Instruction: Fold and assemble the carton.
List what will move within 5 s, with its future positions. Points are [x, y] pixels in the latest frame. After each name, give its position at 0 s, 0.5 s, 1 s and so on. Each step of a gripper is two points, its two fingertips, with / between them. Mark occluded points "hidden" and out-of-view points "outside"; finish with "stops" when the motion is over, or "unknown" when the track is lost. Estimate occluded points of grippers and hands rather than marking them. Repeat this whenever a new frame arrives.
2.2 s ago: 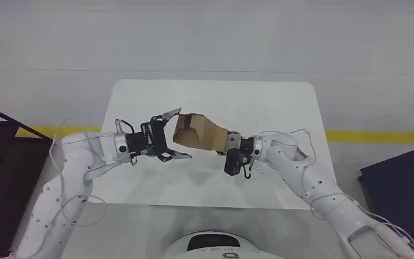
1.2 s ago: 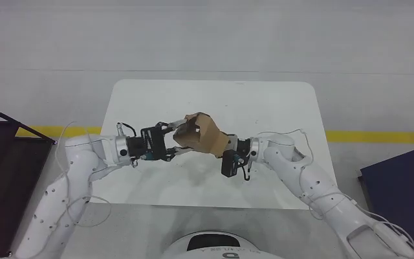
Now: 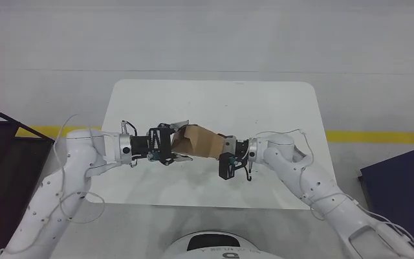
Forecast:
brown cardboard carton: [197, 142] [198, 137] [197, 137] [197, 137] [197, 134] [199, 135] [200, 146] [204, 160] [212, 154] [215, 137] [212, 125]
robot's left gripper: [189, 123]/[191, 163] [194, 134]/[194, 151] [181, 109]/[188, 160] [182, 107]/[190, 157] [192, 125]/[195, 143] [195, 125]/[197, 146] [145, 76]/[157, 132] [154, 84]/[160, 132] [153, 86]/[167, 134] [153, 86]/[167, 134] [164, 90]/[175, 140]
robot's right gripper: [198, 146]/[198, 145] [198, 146]/[198, 145] [199, 145]/[199, 145] [199, 144]/[199, 144] [198, 144]/[198, 143] [199, 143]/[199, 143] [206, 145]/[206, 145] [209, 143]/[209, 142] [221, 121]/[221, 121] [221, 120]/[221, 119] [217, 108]/[217, 108]

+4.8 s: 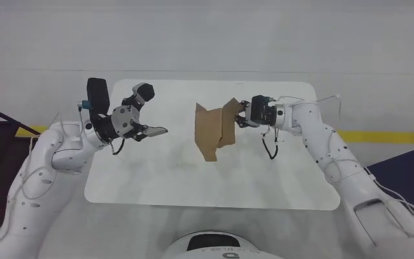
brown cardboard carton: [215, 128] [206, 119] [205, 117] [205, 117] [206, 118] [205, 117] [205, 117] [203, 114] [204, 120] [202, 125] [198, 126]
robot's left gripper: [153, 86]/[167, 134] [177, 96]/[188, 144] [185, 101]/[194, 143] [189, 106]/[198, 142] [193, 110]/[199, 135] [194, 112]/[199, 133] [196, 117]/[197, 124] [193, 110]/[199, 132] [170, 89]/[185, 129] [141, 79]/[161, 106] [139, 81]/[159, 107]
robot's right gripper: [221, 113]/[221, 112] [214, 109]/[214, 108] [212, 109]/[212, 109] [210, 110]/[210, 110] [208, 110]/[208, 110] [207, 110]/[207, 110] [207, 111]/[207, 110] [207, 111]/[207, 110] [207, 111]/[207, 111] [206, 129]/[206, 129] [203, 138]/[203, 138]

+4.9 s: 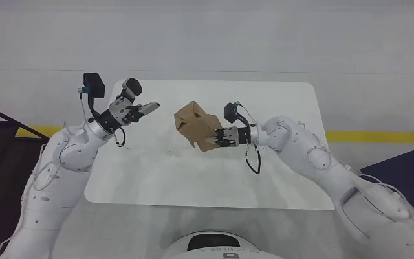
brown cardboard carton: [198, 126] [200, 123] [203, 120] [205, 120] [206, 134] [206, 143] [205, 134] [205, 130] [204, 127] stops
robot's left gripper: [139, 81]/[159, 107] [139, 81]/[159, 107] [139, 81]/[159, 107] [141, 85]/[162, 110] [143, 86]/[163, 111] [143, 86]/[164, 111] [144, 84]/[165, 109] [144, 86]/[166, 111] [146, 92]/[169, 119] [158, 89]/[180, 117] [160, 89]/[182, 115]
robot's right gripper: [203, 139]/[203, 138] [203, 121]/[203, 121] [205, 119]/[205, 119] [205, 127]/[205, 127] [208, 147]/[208, 148] [203, 145]/[203, 145] [200, 130]/[204, 140] [196, 104]/[206, 124] [206, 110]/[214, 94] [218, 106]/[241, 86] [225, 115]/[248, 101]

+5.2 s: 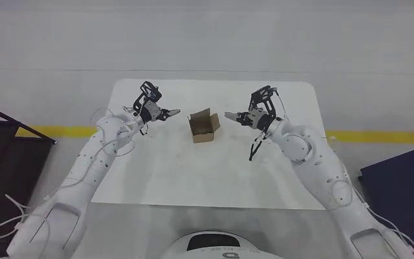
brown cardboard carton: [204, 126] [204, 126] [204, 130] [205, 146] [207, 150] [206, 149] [204, 147] stops
robot's left gripper: [159, 89]/[181, 114] [166, 94]/[186, 118] [176, 102]/[193, 126] [184, 120]/[195, 145] [178, 118]/[191, 143] [181, 122]/[192, 148] [181, 124]/[193, 149] [169, 116]/[181, 141] [170, 117]/[186, 123] [176, 127]/[191, 127] [187, 138]/[206, 135]
robot's right gripper: [225, 115]/[248, 101] [224, 129]/[250, 113] [215, 125]/[240, 108] [204, 130]/[225, 107] [216, 128]/[239, 108] [221, 151]/[245, 129] [213, 146]/[236, 123] [215, 140]/[239, 118] [217, 138]/[242, 117] [219, 140]/[244, 119] [218, 141]/[244, 120]

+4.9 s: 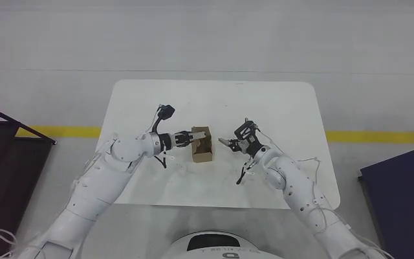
brown cardboard carton: [202, 144] [201, 144] [203, 142] [202, 140] [201, 138] [201, 136] [201, 135] [201, 135] [201, 137] stops
robot's left gripper: [187, 138]/[206, 134] [191, 137]/[206, 134] [198, 135]/[198, 135] [194, 132]/[195, 132] stops
robot's right gripper: [218, 141]/[243, 120] [219, 139]/[244, 119] [218, 139]/[243, 118] [209, 154]/[227, 123] [202, 143]/[222, 116] [201, 141]/[221, 115] [210, 119]/[236, 97] [203, 119]/[225, 98] [206, 115]/[229, 98] [199, 128]/[220, 107] [197, 129]/[217, 107]

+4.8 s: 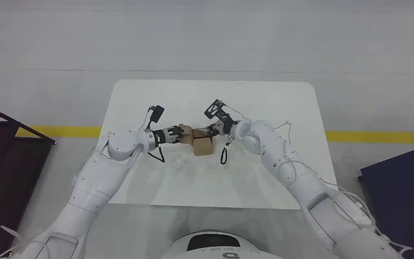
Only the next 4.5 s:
robot's left gripper: [192, 131]/[192, 131] [186, 133]/[198, 127] [160, 121]/[184, 128] [159, 123]/[185, 132] [168, 122]/[193, 133] [171, 123]/[195, 134] [170, 126]/[194, 134] [168, 131]/[191, 138] [169, 131]/[192, 139] [170, 130]/[193, 140]
robot's right gripper: [198, 132]/[218, 110] [200, 123]/[222, 102] [214, 122]/[238, 103] [216, 128]/[242, 107] [217, 125]/[244, 106] [207, 128]/[231, 107] [202, 129]/[226, 106] [201, 130]/[225, 106] [207, 130]/[232, 105] [207, 137]/[229, 110]

